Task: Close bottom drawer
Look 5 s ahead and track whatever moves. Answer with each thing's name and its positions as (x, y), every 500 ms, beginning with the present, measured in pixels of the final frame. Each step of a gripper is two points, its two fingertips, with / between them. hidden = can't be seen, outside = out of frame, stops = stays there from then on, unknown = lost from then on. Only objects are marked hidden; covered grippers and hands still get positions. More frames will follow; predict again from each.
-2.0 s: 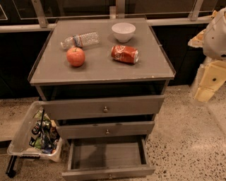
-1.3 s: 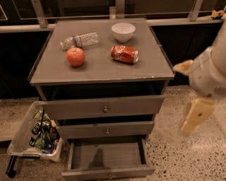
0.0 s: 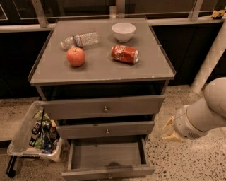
robot gripper with yellow fingers: (162, 130)/(162, 138) (159, 132)/(159, 140) (148, 139)/(148, 146) (143, 149)/(144, 154) (139, 160)/(140, 163) (136, 162)/(137, 165) (133, 165)/(135, 168) (130, 168)/(132, 172) (128, 171)/(129, 175) (125, 174)/(127, 178) (126, 176)/(127, 180)

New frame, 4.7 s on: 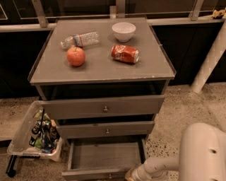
grey wooden drawer with knob: (108, 158) (108, 158) (108, 157) (108, 154) (108, 152) (108, 152) (108, 152) (108, 152) (108, 152) (107, 150) (107, 148)
robot gripper with yellow fingers: (125, 175)/(127, 179) (126, 177)/(128, 180) (128, 173)/(128, 180) (131, 168)/(129, 180) (133, 162)/(129, 180) (133, 163)/(129, 180) (130, 167)/(127, 179) (130, 165)/(129, 170) (130, 165)/(129, 170) (127, 162)/(127, 166) (125, 159)/(125, 162)

